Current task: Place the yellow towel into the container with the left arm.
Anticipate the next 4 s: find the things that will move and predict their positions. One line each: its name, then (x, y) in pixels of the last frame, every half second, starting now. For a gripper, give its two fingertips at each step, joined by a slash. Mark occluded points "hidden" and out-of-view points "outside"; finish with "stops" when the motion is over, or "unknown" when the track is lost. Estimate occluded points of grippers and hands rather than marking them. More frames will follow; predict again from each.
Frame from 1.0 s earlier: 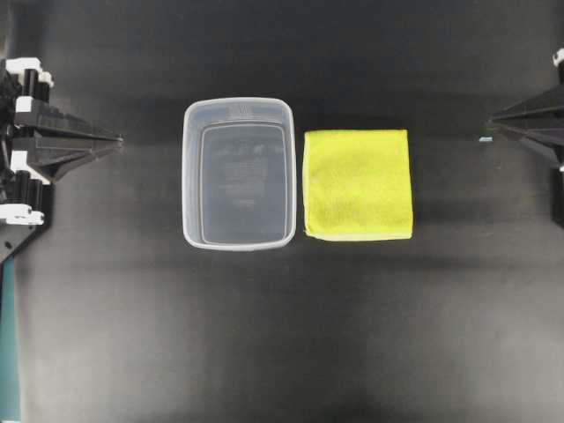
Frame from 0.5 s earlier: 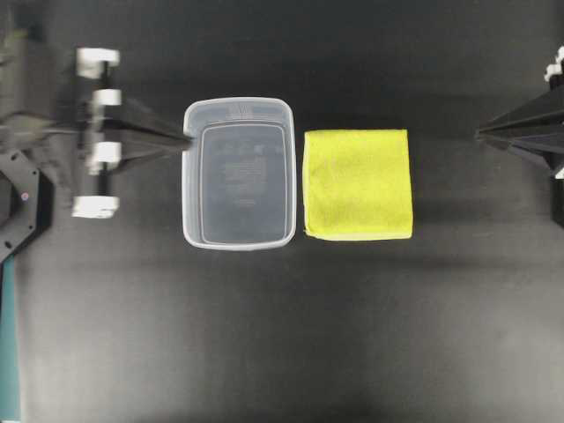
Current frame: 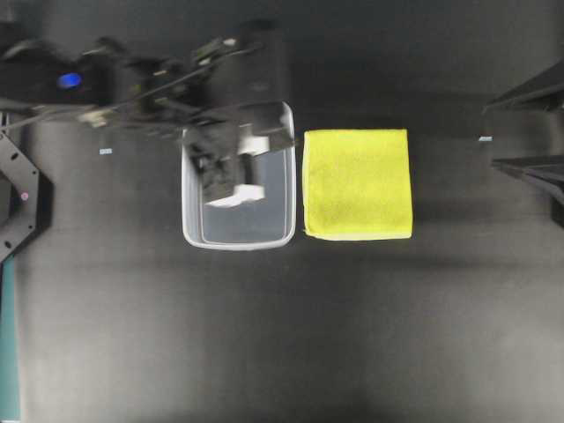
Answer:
yellow towel: (358, 184) (358, 184) (358, 184) (358, 184) (370, 173) (332, 170) (280, 169) (240, 171) (243, 182)
robot's left gripper: (298, 132)/(298, 138) (360, 108)/(360, 173) (367, 142)/(366, 196) (360, 154)/(358, 198) (381, 161)/(381, 170) (296, 117)/(296, 128) (239, 138)/(239, 148) (244, 146)/(244, 156) (245, 121)/(250, 179)
robot's right gripper: (498, 167)/(490, 98) (559, 144)/(550, 68) (562, 118)/(560, 43) outside outside outside outside outside outside

